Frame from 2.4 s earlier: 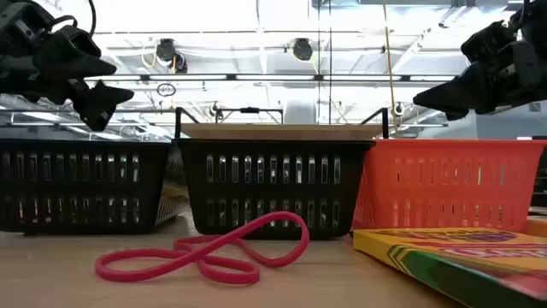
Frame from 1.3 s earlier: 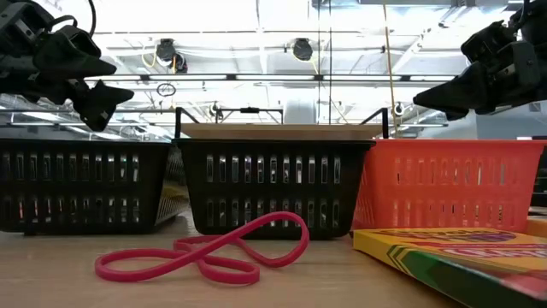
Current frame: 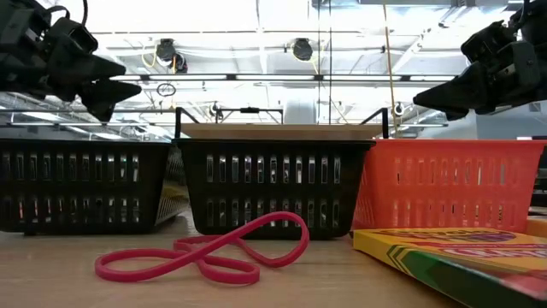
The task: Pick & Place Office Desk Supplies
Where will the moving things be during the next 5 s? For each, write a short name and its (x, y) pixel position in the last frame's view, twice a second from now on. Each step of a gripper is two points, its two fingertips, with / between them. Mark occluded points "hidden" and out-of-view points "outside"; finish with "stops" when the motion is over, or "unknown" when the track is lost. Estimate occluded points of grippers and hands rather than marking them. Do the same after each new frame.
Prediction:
robot's left gripper: (141, 89)/(126, 71) (150, 79)/(142, 65) (146, 102)/(145, 101) (139, 103)/(138, 103) (149, 106)/(149, 104) (159, 76)/(158, 74) (150, 67)/(149, 66) (154, 117)/(155, 115) (160, 125)/(161, 123) (151, 149)/(152, 147) (180, 144)/(182, 142)
robot's right gripper: (418, 125)/(416, 127) (412, 97)/(410, 100) (418, 79)/(414, 84) (422, 118)/(419, 122) (415, 139)/(413, 141) (403, 110)/(401, 113) (420, 155)/(418, 157) (416, 151)/(414, 153) (413, 146)/(411, 147) stops

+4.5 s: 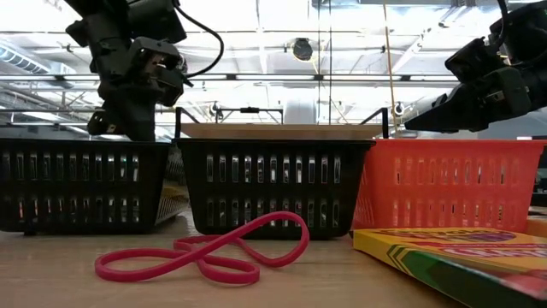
robot's left gripper: (151, 149)/(152, 147) (180, 144)/(182, 142) (179, 147)/(182, 144) (188, 144)/(208, 125) (172, 155)/(194, 139) (159, 198)/(183, 190) (165, 199)/(190, 191) (174, 196)/(194, 189) (183, 193)/(195, 188) (173, 196)/(186, 192) (166, 198)/(178, 195)
robot's right gripper: (412, 144)/(410, 144) (412, 144)/(410, 145) (413, 147)/(411, 147) (413, 148)/(411, 148) (416, 152)/(413, 153) stops

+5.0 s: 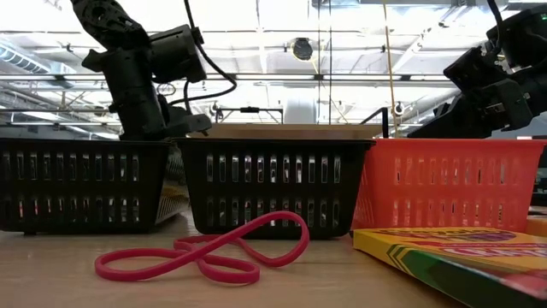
purple brush: hidden hidden hidden hidden hidden (177, 46) (141, 39) (103, 106) (80, 212) stops
robot's left gripper: (166, 198)/(178, 195) (168, 198)/(181, 195) (173, 209)/(186, 206) (186, 199)/(186, 199) (213, 104)/(213, 104) (178, 49)/(178, 49) (133, 31)/(133, 29) (121, 42)/(119, 26) (142, 50)/(141, 32) (135, 64)/(134, 46) (60, 121)/(58, 110)
robot's right gripper: (416, 156)/(413, 156) (416, 156)/(413, 156) (416, 157)/(414, 157) (416, 157)/(413, 157) (416, 157)/(414, 158) (416, 156)/(414, 157) (414, 153)/(412, 154) (414, 153)/(413, 155) (414, 153)/(413, 155) (407, 136)/(405, 137) (405, 129)/(403, 130)

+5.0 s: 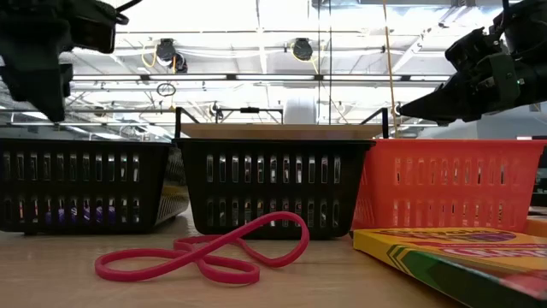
robot's left gripper: (60, 121)/(58, 110) (22, 148)/(20, 146) (46, 155)/(46, 154) (53, 165)/(54, 165) (54, 187)/(53, 190) (72, 193)/(72, 196) (80, 193)/(82, 195) (79, 194)/(79, 196) (80, 195)/(80, 196) (85, 194)/(86, 196) (79, 195)/(80, 196)

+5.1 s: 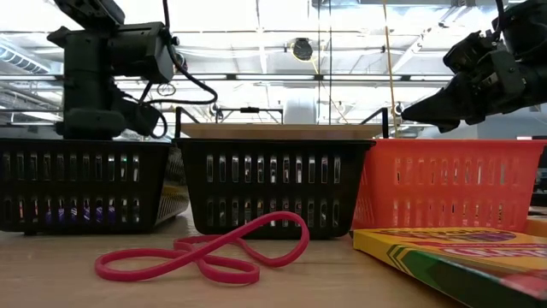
pink rubber band: hidden hidden hidden hidden hidden hidden hidden (241, 17) (281, 12) (301, 31) (323, 22)
robot's left gripper: (83, 195)/(84, 196) (82, 195)/(83, 196) (90, 195)/(91, 196) (78, 214)/(79, 216) (75, 214)/(75, 214) (93, 146)/(93, 146) (137, 61)/(137, 61) (234, 12)/(234, 12) (280, 6)/(280, 6) (292, 5)/(292, 5) outside
robot's right gripper: (408, 133)/(406, 135) (408, 133)/(406, 135) (408, 133)/(406, 135) (408, 134)/(406, 135) (408, 134)/(406, 136) (408, 135)/(406, 137) (411, 142)/(409, 144) (411, 98)/(407, 101) (397, 26)/(392, 31) outside/(358, 4) (359, 13)/(355, 19)

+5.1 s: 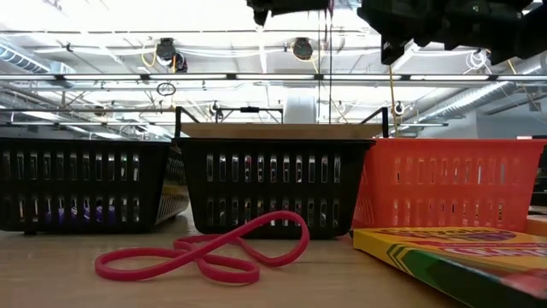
pink rubber band: (328, 19) (338, 22) (338, 17) (339, 18) (340, 17) (341, 19) (338, 21) (334, 26) (341, 35) (366, 46) (403, 43)
robot's left gripper: (326, 3)/(326, 3) (331, 0)/(331, 0) (331, 0)/(331, 0) (331, 0)/(331, 0) (331, 0)/(331, 0) (331, 0)/(331, 0) (330, 3)/(330, 3) (324, 17)/(324, 16) (324, 16)/(326, 13) (307, 11)/(316, 3) (300, 9)/outside
robot's right gripper: (359, 12)/(355, 18) (357, 14)/(354, 20) (353, 11)/(349, 17) (353, 11)/(349, 17) (354, 9)/(350, 16) (358, 7)/(353, 14) (330, 19)/(325, 26) (334, 11)/(334, 11) (341, 22)/(341, 22) (348, 21)/(348, 21) outside

